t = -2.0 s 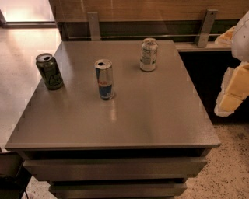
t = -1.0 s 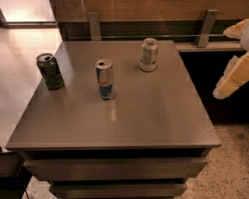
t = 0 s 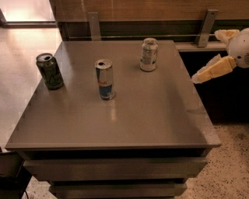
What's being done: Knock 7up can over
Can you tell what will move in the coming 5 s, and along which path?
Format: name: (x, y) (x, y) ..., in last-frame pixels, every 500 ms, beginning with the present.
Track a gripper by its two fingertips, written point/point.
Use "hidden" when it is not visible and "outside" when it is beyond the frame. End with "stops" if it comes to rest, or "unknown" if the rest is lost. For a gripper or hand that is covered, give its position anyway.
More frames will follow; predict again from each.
robot gripper: (194, 80)/(216, 34) (184, 72)/(206, 36) (179, 70)/(201, 37) (174, 72)/(198, 40) (166, 74)/(191, 45) (162, 69)/(188, 43) (157, 64)/(183, 38) (151, 63)/(175, 39) (150, 63)/(172, 40) (148, 63)/(170, 40) (145, 64)/(167, 41)

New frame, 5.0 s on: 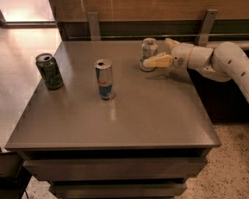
white 7up can: (149, 55) (149, 54) (149, 52) (149, 52) (150, 51) (151, 50) (155, 47) (158, 48) (161, 49) (161, 54) (159, 61)
robot gripper: (145, 64)/(167, 41) (142, 60)/(157, 44) (142, 56)/(153, 47) (142, 55)/(153, 46) (142, 55)/(153, 45) (144, 53)/(154, 44) (148, 51)/(156, 41) (151, 52)/(158, 41) (153, 54)/(160, 43) (154, 60)/(160, 49) (152, 67)/(158, 56)

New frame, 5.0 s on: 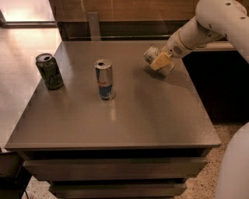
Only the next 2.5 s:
white 7up can: (159, 61) (157, 65) stops
robot gripper: (152, 67)/(158, 56) (150, 72)/(157, 60) (150, 72)/(156, 61) (150, 72)/(156, 61) (149, 77)/(161, 56) (148, 81)/(165, 52)

